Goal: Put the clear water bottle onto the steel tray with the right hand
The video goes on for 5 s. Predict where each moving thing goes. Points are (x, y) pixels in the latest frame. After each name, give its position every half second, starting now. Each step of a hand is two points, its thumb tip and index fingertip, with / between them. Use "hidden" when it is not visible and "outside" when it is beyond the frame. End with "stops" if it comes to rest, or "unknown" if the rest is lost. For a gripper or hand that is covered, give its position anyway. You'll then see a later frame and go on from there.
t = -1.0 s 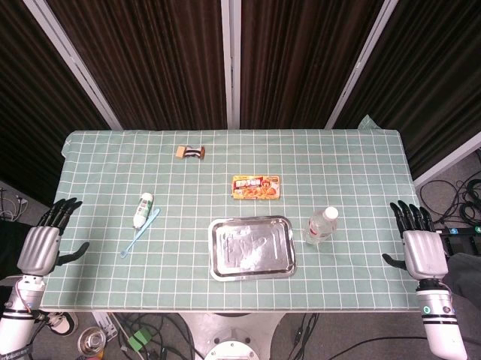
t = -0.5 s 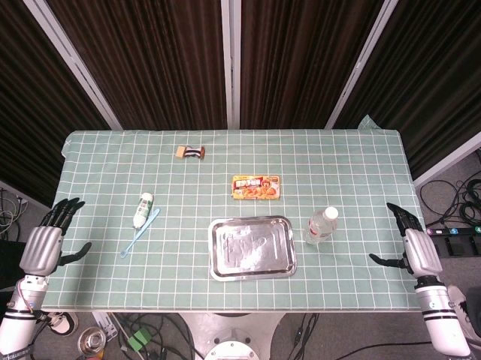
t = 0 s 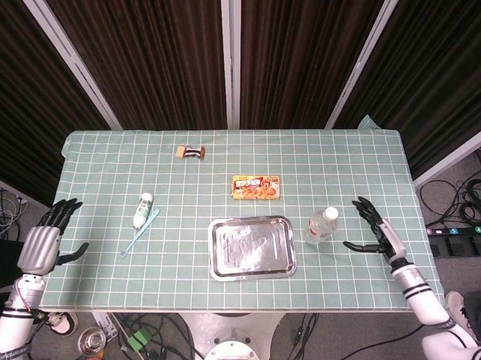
clear water bottle: (320, 227) (316, 226) (307, 207) (317, 199) (301, 213) (321, 207) (321, 198) (315, 201) (337, 200) (346, 198) (261, 232)
right robot hand: (343, 242)/(352, 201) (301, 241)/(299, 209) (287, 220)/(288, 200) (296, 209)/(299, 198) (281, 223)/(283, 211) (300, 217)/(304, 206) (300, 209)/(305, 197) (293, 212)/(297, 200) (314, 211)/(319, 200) (324, 209)/(328, 198) (243, 241)/(246, 229)

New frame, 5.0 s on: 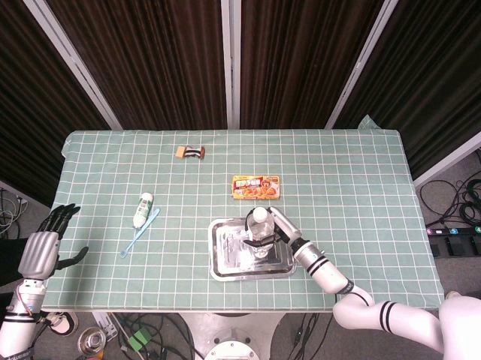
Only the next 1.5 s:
clear water bottle: (261, 232) (260, 241) (267, 245) (267, 245)
right robot hand: (243, 241)/(246, 229) (245, 254)/(242, 236) (281, 254)/(269, 205) (359, 232)/(348, 181)

